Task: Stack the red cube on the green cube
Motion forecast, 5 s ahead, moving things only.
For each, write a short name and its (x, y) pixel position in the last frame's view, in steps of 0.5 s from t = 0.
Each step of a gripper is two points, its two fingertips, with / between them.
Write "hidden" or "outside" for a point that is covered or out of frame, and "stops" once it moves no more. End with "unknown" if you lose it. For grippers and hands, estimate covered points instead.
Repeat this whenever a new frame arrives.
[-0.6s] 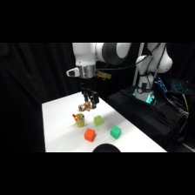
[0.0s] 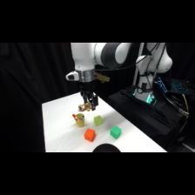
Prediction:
black robot gripper: (85, 104)/(93, 111) (82, 109)/(91, 116) (79, 115)/(89, 122) (81, 120)/(91, 126) (82, 125)/(93, 130) (83, 127)/(94, 133) (83, 130)/(94, 135) (84, 132)/(94, 137) (85, 133)/(94, 138) (85, 133)/(93, 138) (84, 131)/(92, 136)

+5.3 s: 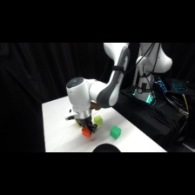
red cube: (87, 132) (95, 128) (104, 126) (111, 126) (115, 126) stops
black robot gripper: (83, 129)/(91, 134) (90, 125)/(99, 130) (99, 123)/(108, 128) (107, 123)/(116, 128) (110, 123)/(119, 128) (111, 124)/(120, 129) (111, 124)/(120, 129) (110, 124)/(120, 130) (109, 124)/(121, 130) (109, 123)/(121, 130) (109, 119)/(122, 126)

